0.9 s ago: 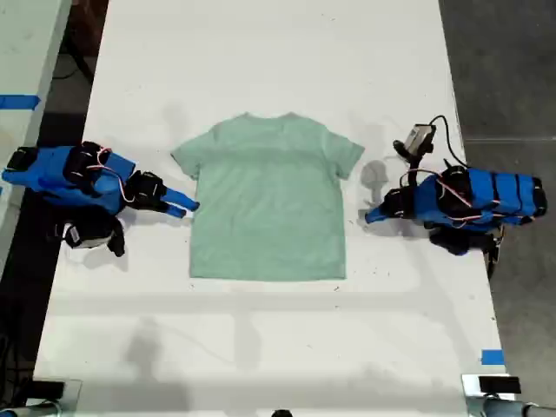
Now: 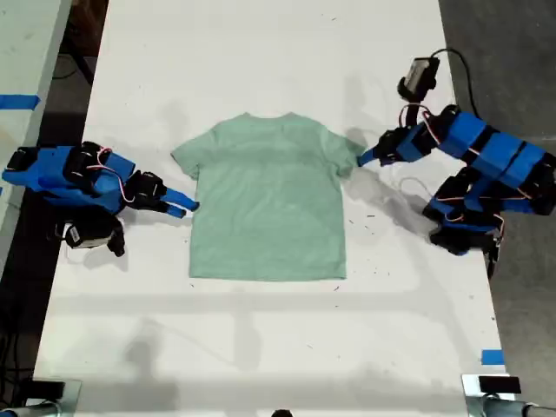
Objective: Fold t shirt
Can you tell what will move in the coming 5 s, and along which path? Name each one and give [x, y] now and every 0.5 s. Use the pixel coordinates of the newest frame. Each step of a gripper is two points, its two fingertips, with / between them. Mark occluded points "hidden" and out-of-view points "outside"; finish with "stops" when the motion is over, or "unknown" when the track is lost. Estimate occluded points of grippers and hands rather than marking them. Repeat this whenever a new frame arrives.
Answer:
robot's right gripper: [377, 162]/[391, 164] [361, 150]/[375, 151] [315, 135]/[316, 135] [294, 160]/[304, 157] [351, 171]/[352, 172] [360, 190]/[360, 190] [371, 195]/[372, 196] stops

